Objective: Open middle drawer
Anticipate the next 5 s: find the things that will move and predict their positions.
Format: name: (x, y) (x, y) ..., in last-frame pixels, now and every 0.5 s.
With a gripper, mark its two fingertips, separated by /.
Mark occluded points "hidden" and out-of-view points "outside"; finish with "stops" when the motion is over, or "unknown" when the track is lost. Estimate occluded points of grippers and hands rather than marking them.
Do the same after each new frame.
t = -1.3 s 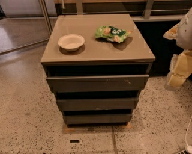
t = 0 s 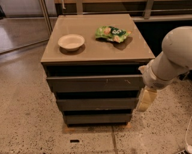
robot gripper: (139, 69)/(140, 110) (135, 78)/(137, 117) (131, 88)/(133, 124) (128, 93)/(131, 127) (126, 98)/(129, 131) (124, 101)/(128, 133) (123, 100)/(127, 130) (121, 98)/(125, 128) (119, 96)/(121, 124) (115, 93)/(118, 119) (114, 92)/(117, 118)

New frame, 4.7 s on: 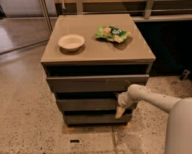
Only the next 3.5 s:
gray drawer: (97, 102) (97, 102) (97, 102) (97, 102) (97, 103) (98, 105) (98, 108) (98, 109)
robot gripper: (114, 92)/(117, 118) (114, 93)/(116, 118) (115, 94)/(117, 119) (116, 95)/(118, 121) (117, 97)/(120, 125) (118, 101)/(122, 128) (119, 105)/(124, 132) (120, 108)/(126, 134)

